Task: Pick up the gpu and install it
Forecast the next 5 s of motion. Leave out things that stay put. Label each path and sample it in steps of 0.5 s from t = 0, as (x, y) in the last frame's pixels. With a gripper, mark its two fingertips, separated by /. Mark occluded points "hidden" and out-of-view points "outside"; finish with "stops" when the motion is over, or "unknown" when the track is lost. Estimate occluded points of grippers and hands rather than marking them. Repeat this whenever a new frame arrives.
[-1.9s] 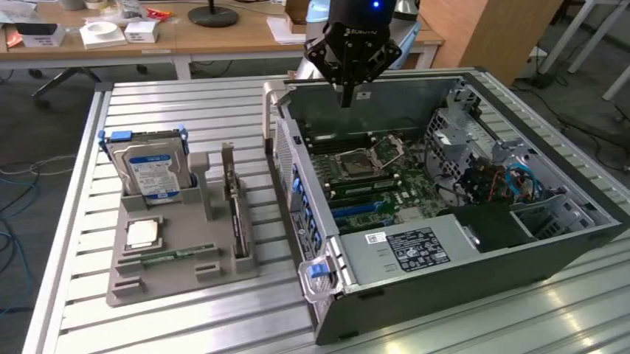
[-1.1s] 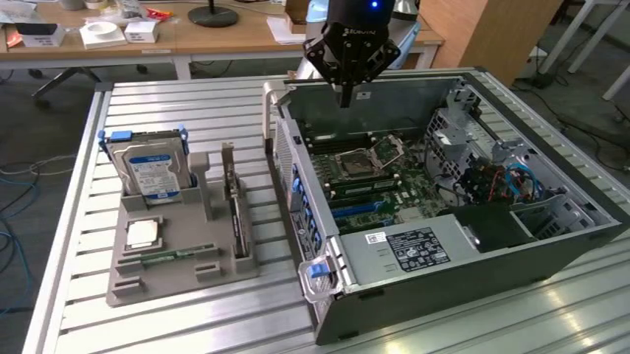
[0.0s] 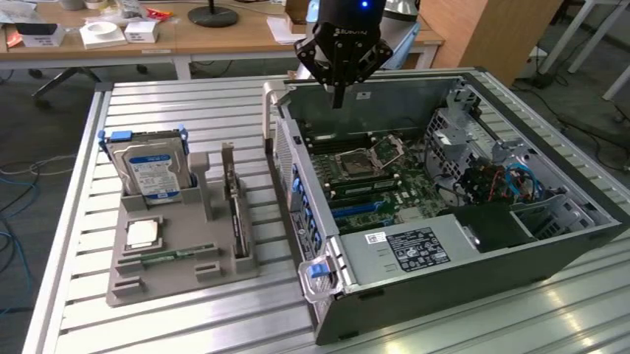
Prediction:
gripper: (334, 107)/(334, 107) (332, 107)/(332, 107) (327, 108)/(327, 108) (321, 108)/(321, 108) (315, 109)/(314, 109) (309, 110)/(309, 110) (303, 110)/(303, 110) (298, 111)/(298, 111) (293, 111)/(293, 111) (288, 112)/(288, 112) (281, 112)/(281, 112)

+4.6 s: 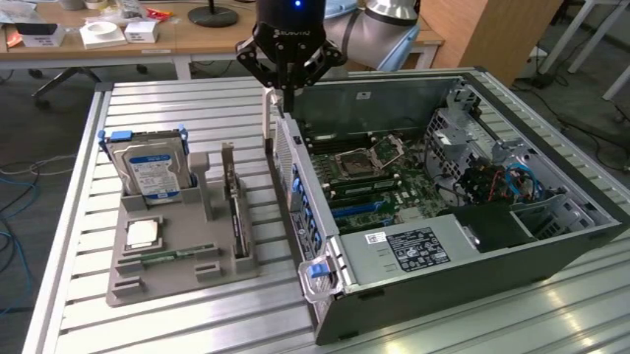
gripper: (287, 112)/(287, 112) (280, 112)/(280, 112) (273, 113)/(273, 113) (265, 114)/(265, 114) (257, 115)/(257, 115) (252, 115)/(251, 115) (251, 115)/(250, 115) stops

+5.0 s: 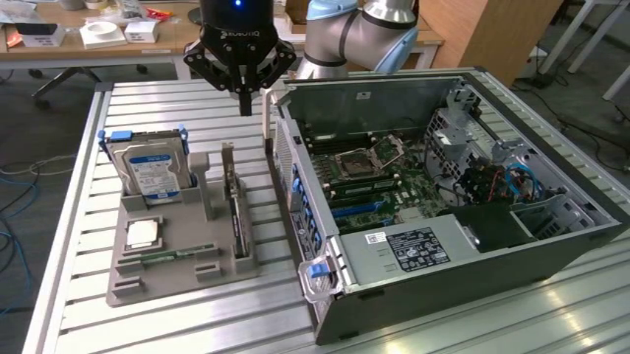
gripper: (246, 116)/(246, 116) (244, 116)/(244, 116) (241, 116)/(240, 116) (236, 117)/(236, 117) (234, 117)/(233, 117) (234, 117)/(233, 117) (230, 117)/(230, 117) (224, 118)/(224, 118) stops

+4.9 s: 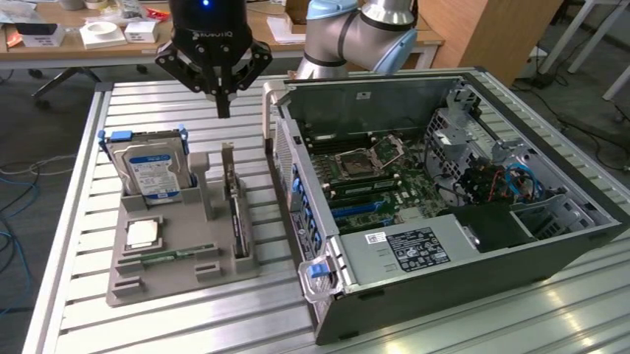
gripper: (225, 118)/(224, 118) (225, 121)/(225, 121) (226, 125)/(226, 125) (226, 129)/(226, 129) (227, 131)/(227, 131) (227, 131)/(227, 131) (225, 131)/(225, 131) (224, 132)/(223, 132) (224, 133)/(223, 133) (224, 138)/(223, 138) (224, 141)/(224, 141)

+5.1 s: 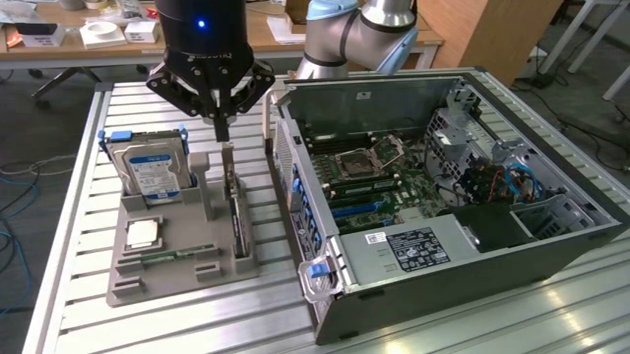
gripper: (223, 141)/(223, 141) (222, 142)/(222, 142) (222, 142)/(222, 142) (222, 142)/(222, 142) (227, 142)/(217, 143) (234, 141)/(209, 143) (239, 140)/(203, 142) (239, 140)/(203, 143) (240, 140)/(203, 143) (240, 143)/(204, 146) (240, 146)/(205, 149)

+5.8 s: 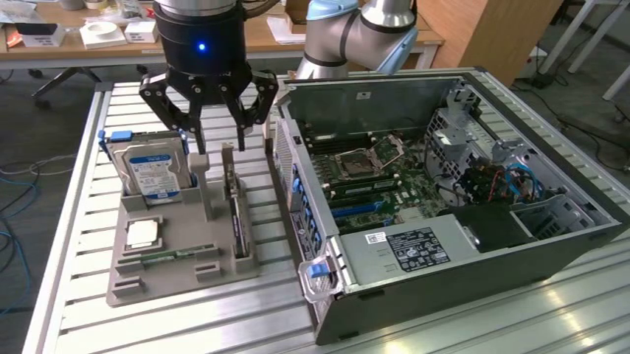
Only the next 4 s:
gripper: (240, 151)/(205, 154) (240, 151)/(205, 154) (241, 153)/(206, 156) (241, 157)/(207, 160) (241, 162)/(208, 165) stops

